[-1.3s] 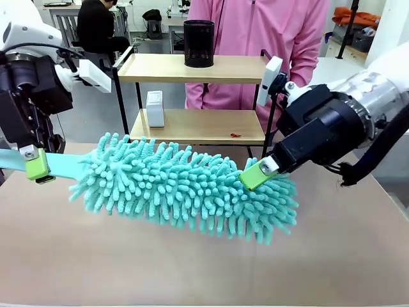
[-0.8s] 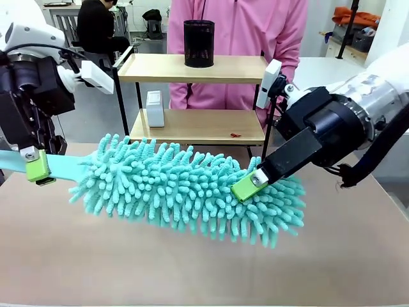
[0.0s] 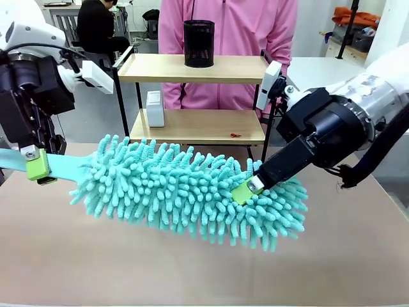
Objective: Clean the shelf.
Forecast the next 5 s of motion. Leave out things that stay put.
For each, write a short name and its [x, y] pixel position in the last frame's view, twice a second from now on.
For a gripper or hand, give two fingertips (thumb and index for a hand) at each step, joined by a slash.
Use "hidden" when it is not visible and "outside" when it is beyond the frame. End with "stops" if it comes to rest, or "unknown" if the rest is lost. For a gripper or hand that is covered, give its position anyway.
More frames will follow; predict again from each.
turquoise microfiber duster: [171, 187] [175, 196] [206, 178] [332, 42] [390, 26] [381, 102] [378, 106] [371, 98] [357, 72] [343, 45] [318, 30]
human hand: outside outside outside [268, 145]/[270, 153] [268, 143]/[270, 152] [279, 124]/[282, 136] [308, 96]/[308, 105] [320, 76]/[318, 85] [306, 71]/[306, 79] [292, 65]/[293, 74] [277, 59]/[278, 68]
robot's left gripper: [25, 169]/[54, 185] [28, 156]/[55, 171] outside/[25, 123] outside/[4, 106] outside/[0, 104] stops
robot's right gripper: [232, 203]/[233, 201] [236, 209]/[237, 207] [272, 183]/[275, 179] [397, 47]/[407, 38] outside [408, 119]/outside [402, 124]/[405, 117] [398, 127]/[403, 115] [395, 131]/[406, 108] [388, 121]/outside [291, 154]/[300, 111]

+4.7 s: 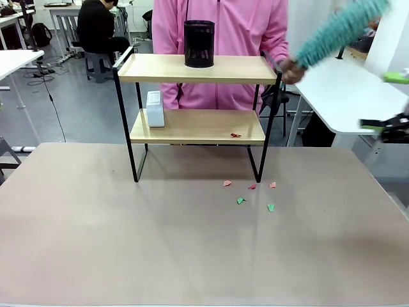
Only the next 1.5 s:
turquoise microfiber duster: [337, 35] [304, 28] [271, 21] [245, 15]
human hand: [286, 63]/[288, 72] [270, 57]/[271, 65] [254, 50]/[254, 58] [242, 45]/[241, 52]
robot's right gripper: [352, 124]/[371, 81] [272, 169]/[276, 127] [276, 165]/[281, 123] [276, 165]/[281, 123]

